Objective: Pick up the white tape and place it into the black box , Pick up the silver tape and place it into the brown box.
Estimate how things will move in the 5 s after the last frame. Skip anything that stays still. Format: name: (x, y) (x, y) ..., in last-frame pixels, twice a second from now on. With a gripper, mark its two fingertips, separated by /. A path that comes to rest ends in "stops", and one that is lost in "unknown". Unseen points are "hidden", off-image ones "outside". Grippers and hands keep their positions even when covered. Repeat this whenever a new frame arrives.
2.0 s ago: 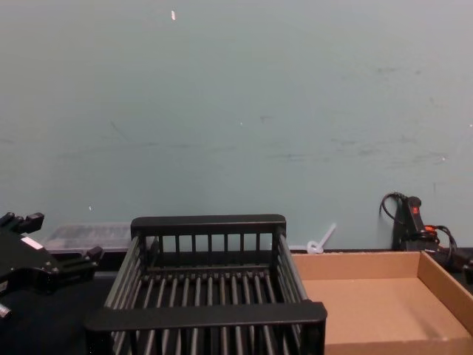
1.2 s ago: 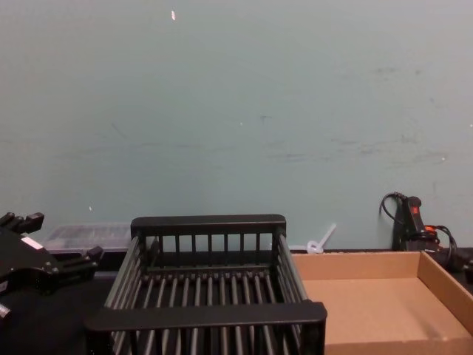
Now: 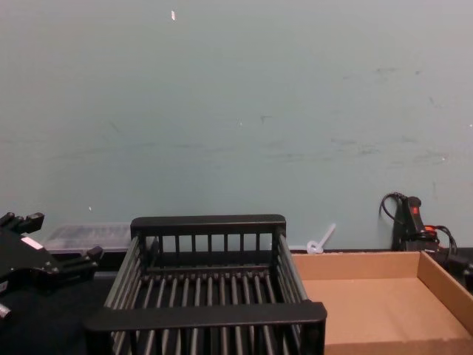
right gripper: (451, 262)/(472, 254) (452, 318)/(472, 311) outside outside outside outside outside outside outside outside outside

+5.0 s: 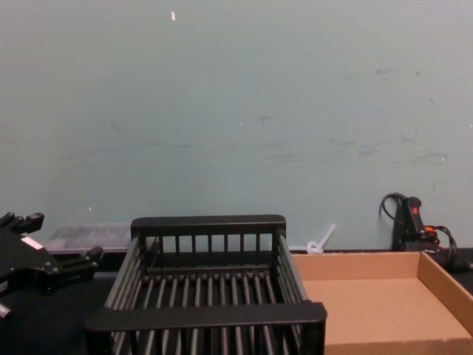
white tape roll: hidden hidden hidden hidden (470, 351) (461, 322) (430, 287) (379, 264) (330, 245) (282, 237) (250, 244)
right gripper: outside outside outside outside outside outside (405, 310)/(411, 300) (350, 284)/(356, 274) (301, 263)/(307, 254) (255, 254)/(262, 245) (224, 263)/(230, 253)

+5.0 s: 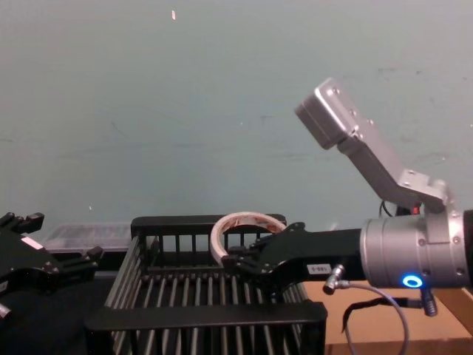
white tape roll: (250, 244) (244, 275) (236, 304) (223, 323) (218, 331) stops
right gripper: (224, 263)/(230, 253) (218, 266)/(227, 253) (214, 272)/(227, 252) (215, 286)/(235, 244) (219, 286)/(245, 237) (238, 257)/(276, 217) (310, 262)/(343, 221) (356, 311)/(384, 262) (379, 338)/(406, 314) (399, 354)/(421, 351) outside

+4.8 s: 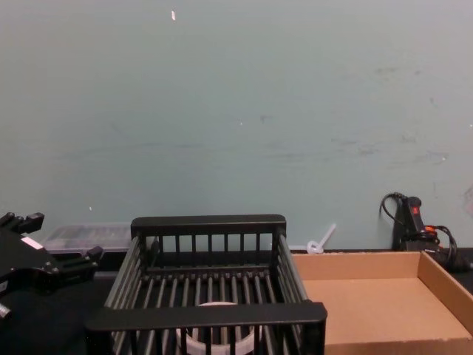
silver tape roll: hidden hidden hidden hidden hidden hidden hidden (368, 353) (382, 322) (397, 292) (396, 295)
right gripper: outside outside outside outside outside outside outside (371, 350)/(378, 337) (383, 311)/(391, 300) (396, 273)/(405, 264) (396, 277)/(405, 269)

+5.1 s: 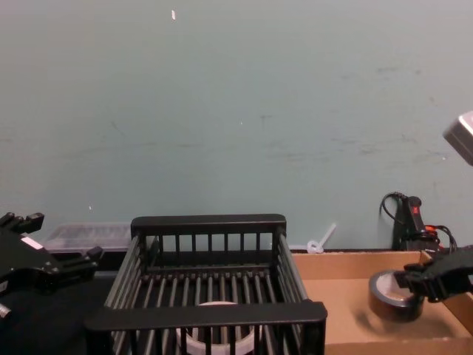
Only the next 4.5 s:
silver tape roll: (396, 296) (396, 296) (396, 306) (396, 316) stops
right gripper: (395, 278)/(405, 270) (395, 278)/(405, 270) (388, 283)/(412, 266) (381, 288)/(418, 261) (388, 260)/(436, 231) (414, 269)/(465, 257) (426, 279)/(472, 266) (430, 283)/(472, 268) stops

